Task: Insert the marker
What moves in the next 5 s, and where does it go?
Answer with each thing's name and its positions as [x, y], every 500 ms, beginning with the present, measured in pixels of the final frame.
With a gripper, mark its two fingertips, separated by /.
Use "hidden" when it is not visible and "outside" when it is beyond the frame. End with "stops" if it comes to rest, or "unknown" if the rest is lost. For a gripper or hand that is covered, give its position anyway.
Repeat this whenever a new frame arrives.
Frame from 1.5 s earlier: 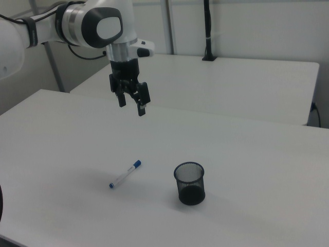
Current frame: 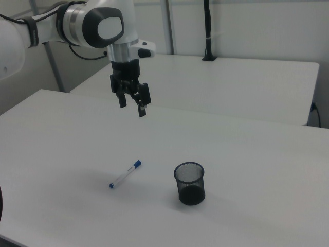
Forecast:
blue and white marker: [125, 174] [125, 174] [125, 174] [125, 174] [125, 174] [125, 174] [125, 174] [126, 174] [126, 173] [132, 157] [149, 134]
gripper: [143, 116]/[125, 107] [143, 116]/[125, 108] [141, 135]/[124, 127] [139, 157]/[124, 150] [137, 164]/[122, 158] [138, 168]/[128, 164] [138, 169]/[130, 166] [137, 169]/[132, 168] [136, 169]/[133, 168] [142, 150]/[139, 149] [160, 125]/[157, 124]

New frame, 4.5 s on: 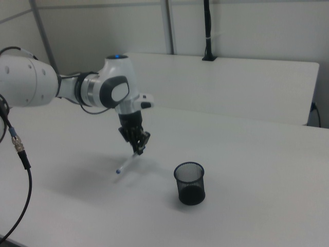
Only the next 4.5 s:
blue and white marker: [131, 160] [147, 136] [164, 138] [180, 145] [196, 152] [197, 162] [195, 173] [193, 179] stops
gripper: [141, 153]/[138, 152] [159, 126]/[155, 124] [183, 127]/[180, 125] [200, 136]/[197, 134] [208, 142]/[204, 140] [209, 146]/[206, 144] [211, 147]/[204, 144] [213, 148]/[200, 142] [181, 136]/[162, 126] [145, 123]/[126, 115]

